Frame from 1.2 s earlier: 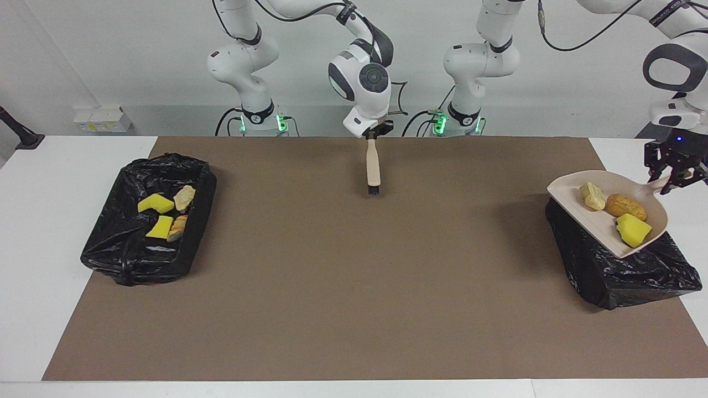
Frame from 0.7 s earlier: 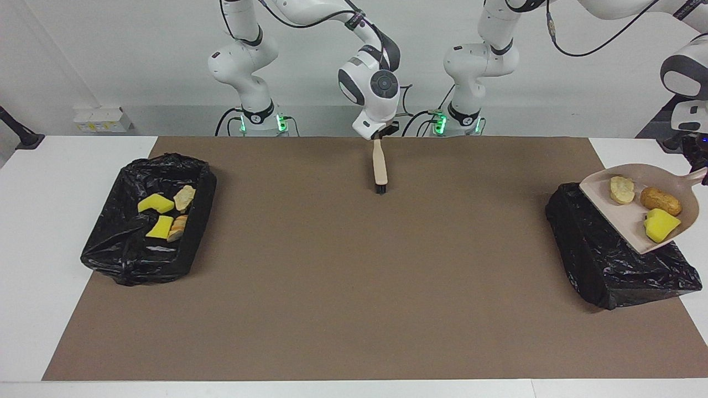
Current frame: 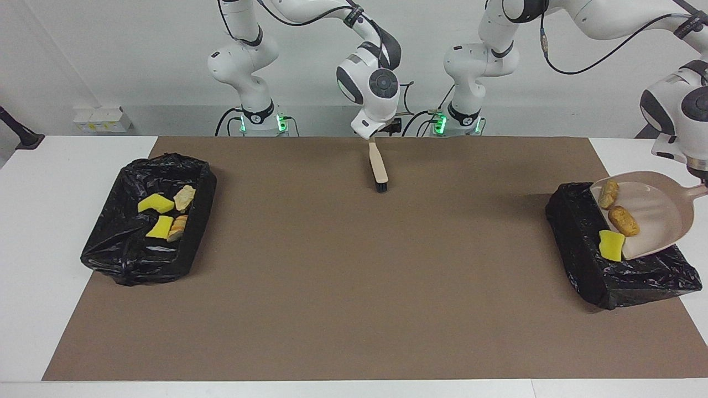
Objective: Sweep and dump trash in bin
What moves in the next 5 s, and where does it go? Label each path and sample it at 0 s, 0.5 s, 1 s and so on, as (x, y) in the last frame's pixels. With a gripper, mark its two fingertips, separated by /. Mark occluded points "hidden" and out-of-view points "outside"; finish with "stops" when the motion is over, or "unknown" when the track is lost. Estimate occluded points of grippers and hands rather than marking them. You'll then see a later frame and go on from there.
beige dustpan: (647, 213) (673, 204) (640, 205) (585, 215) (493, 239) (432, 245) (395, 249) (377, 253) stops
pale bread piece: (608, 195) (600, 215) hidden hidden (600, 216) stops
brown bread roll: (624, 220) (604, 235) hidden hidden (604, 235) stops
robot's left gripper: outside outside outside (632, 177)/(642, 185) (514, 194)/(525, 199) (428, 205)/(438, 206) (385, 207)/(395, 207) (365, 215)/(379, 214) (400, 208)/(432, 207) (484, 174)/(520, 177) (537, 140)/(577, 144)
robot's right gripper: (365, 135)/(388, 135) (334, 158)/(363, 160) (273, 178)/(306, 179) (203, 172)/(240, 172) (144, 153)/(181, 157) (144, 140)/(181, 145) (147, 139)/(183, 145) (144, 148)/(181, 153) stops

